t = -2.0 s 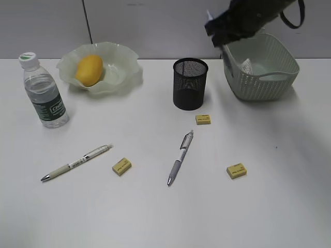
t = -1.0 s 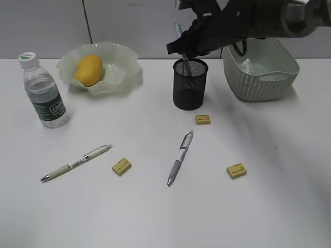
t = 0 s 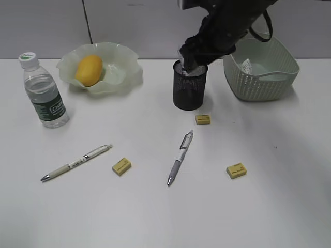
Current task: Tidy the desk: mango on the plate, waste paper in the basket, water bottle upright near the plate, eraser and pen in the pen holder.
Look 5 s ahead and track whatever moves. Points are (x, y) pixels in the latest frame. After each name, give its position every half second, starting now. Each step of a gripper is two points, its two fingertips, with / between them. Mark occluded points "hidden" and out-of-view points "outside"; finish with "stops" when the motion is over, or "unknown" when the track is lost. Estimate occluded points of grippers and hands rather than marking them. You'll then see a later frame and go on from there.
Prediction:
beige and white pen: (77, 163) (77, 163) (77, 163) (77, 163) (77, 163) (77, 163) (77, 163) (77, 163) (77, 163) (74, 162) (76, 148)
robot's left gripper: outside outside outside outside outside outside outside/(1, 135) (51, 123)/(70, 137) (69, 146)/(82, 160) (72, 153)/(82, 164) (75, 155)/(78, 158)
robot's right gripper: (186, 69)/(203, 62) (218, 99)/(237, 91) (262, 62)/(287, 55) outside (109, 6)/outside outside stops

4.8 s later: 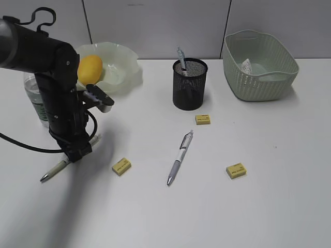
beige and white pen: (70, 158) (88, 125) (114, 79) (162, 16) (188, 45) (190, 59) (192, 73) (193, 76) stops
robot's left gripper: (74, 154)/(78, 160) (76, 155)/(79, 157) (118, 70)/(122, 72) (166, 0)/(170, 0) (188, 36)/(193, 36) (181, 49)/(198, 51) (183, 1)/(206, 4) (159, 67)/(176, 78) (101, 97)/(115, 107) (7, 171)/(21, 188) outside

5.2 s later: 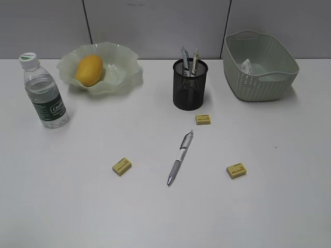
grey and white pen: (180, 158) (180, 158) (180, 158) (180, 158) (180, 158) (181, 159) (177, 132) (175, 94) (178, 64) (181, 42) (183, 48)
robot's right gripper: outside (275, 125)/(302, 123) (192, 120)/(216, 121) (173, 138)/(192, 140) (175, 150)/(190, 152) (179, 151)/(186, 152) (170, 141)/(177, 141) (185, 46)/(192, 44) (182, 4)/(189, 2) (175, 39)/(181, 36) (177, 40)/(183, 38)

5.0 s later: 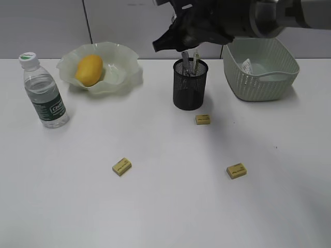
grey and white pen: (183, 48) (183, 55) (186, 74) (186, 76) stops
robot's left gripper: outside outside outside outside outside outside outside outside outside (53, 120)/(77, 136) (97, 136)/(117, 150)
robot's right gripper: (176, 40)/(182, 38) (174, 47)/(180, 44) (178, 51)/(192, 45) (187, 55)/(203, 49) (221, 67)/(239, 58) (276, 12)/(299, 4) outside outside stops

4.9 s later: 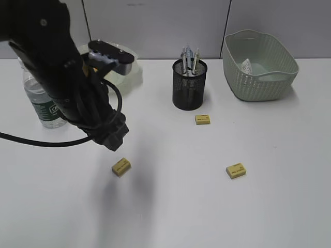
yellow eraser: (122, 166) (122, 166) (121, 166) (123, 153) (149, 107) (193, 34) (194, 64) (188, 95) stops
robot's left gripper: (95, 130)/(116, 144) (106, 154)/(124, 168) (117, 158)/(132, 171) (118, 163)/(124, 168) (148, 91)/(156, 96) (190, 27)/(198, 29) (193, 57)/(201, 59) (189, 54)/(204, 60) (176, 48)/(193, 54) (144, 63)/(158, 70) (90, 100)/(105, 110)

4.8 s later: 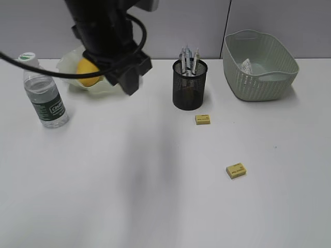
yellow eraser: (203, 119) (203, 119) (203, 119) (203, 119) (203, 119) (203, 119) (203, 120) (204, 121) (205, 112) (202, 52) (195, 47)
robot's left gripper: (120, 80)/(134, 88) (39, 127)/(54, 140) outside outside stops
robot's right gripper: outside outside (326, 208)/outside (256, 164)/(281, 150) (212, 114)/(235, 107) (200, 105)/(224, 103) (194, 119)/(217, 117) (193, 119)/(210, 117) (200, 120)/(212, 119) (194, 48)/(207, 48) (185, 54)/(197, 54)

